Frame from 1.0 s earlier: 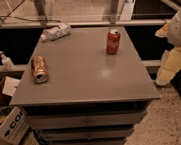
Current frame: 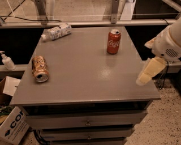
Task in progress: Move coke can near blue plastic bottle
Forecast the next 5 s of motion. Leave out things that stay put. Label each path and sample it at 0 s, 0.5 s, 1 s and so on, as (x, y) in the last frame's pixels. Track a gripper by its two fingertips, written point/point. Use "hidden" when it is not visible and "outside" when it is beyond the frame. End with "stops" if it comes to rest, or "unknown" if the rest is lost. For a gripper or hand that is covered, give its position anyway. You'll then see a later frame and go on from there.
red coke can: (113, 42) (113, 42) (113, 42) (113, 42) (113, 42) (113, 42) (113, 42) (114, 41) (114, 40) (113, 36) (109, 27)
robot gripper: (139, 82)/(145, 45) (130, 78)/(140, 47) (122, 71)/(136, 44) (120, 71)/(135, 46) (114, 66)/(133, 44) (113, 60)/(134, 41) (109, 53)/(130, 38) (108, 48)/(124, 36) (109, 44)/(113, 37) (107, 40)/(112, 33) (103, 31)/(107, 24)

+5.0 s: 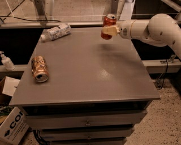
red coke can: (109, 27) (105, 27) (100, 27) (89, 26) (81, 25) (77, 26) (73, 27) (71, 29) (69, 29) stops
robot gripper: (103, 31)/(107, 24) (99, 31)/(104, 24) (95, 31)/(100, 24) (84, 30)/(88, 24) (76, 29)/(80, 23) (72, 30)/(76, 24) (69, 31)/(72, 25) (67, 32)/(70, 26) (64, 33)/(68, 27) (63, 34)/(68, 27) (62, 36)/(69, 26)

